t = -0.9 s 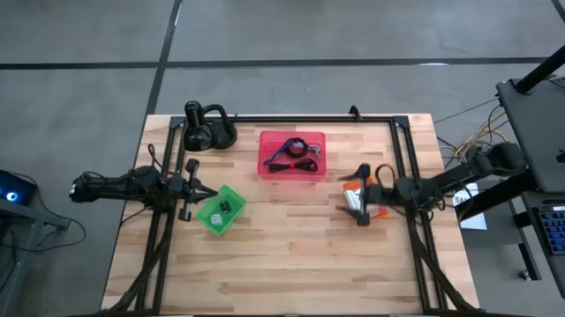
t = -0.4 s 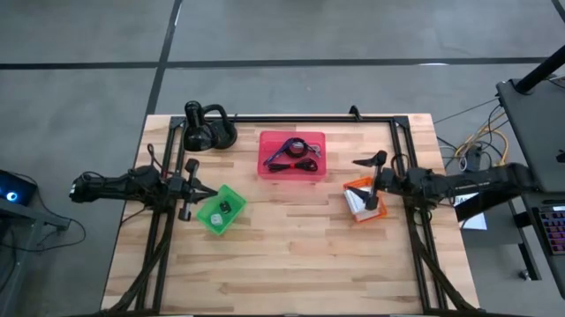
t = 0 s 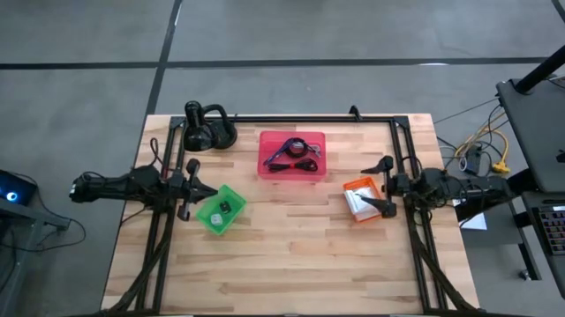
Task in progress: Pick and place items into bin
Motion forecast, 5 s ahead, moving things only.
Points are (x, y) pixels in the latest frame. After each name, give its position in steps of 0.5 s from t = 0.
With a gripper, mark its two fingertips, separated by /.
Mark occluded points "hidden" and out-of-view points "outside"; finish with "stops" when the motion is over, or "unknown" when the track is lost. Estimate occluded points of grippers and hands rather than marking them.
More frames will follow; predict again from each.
robot's right gripper: (359, 198)/(358, 173) (356, 199)/(355, 175) (357, 197)/(355, 175) (358, 196)/(356, 174) (360, 194)/(358, 172) (358, 195)/(356, 173) (358, 195)/(357, 172) (358, 195)/(357, 172) (358, 194)/(357, 172) (357, 184)/(357, 182) (357, 184)/(357, 184)

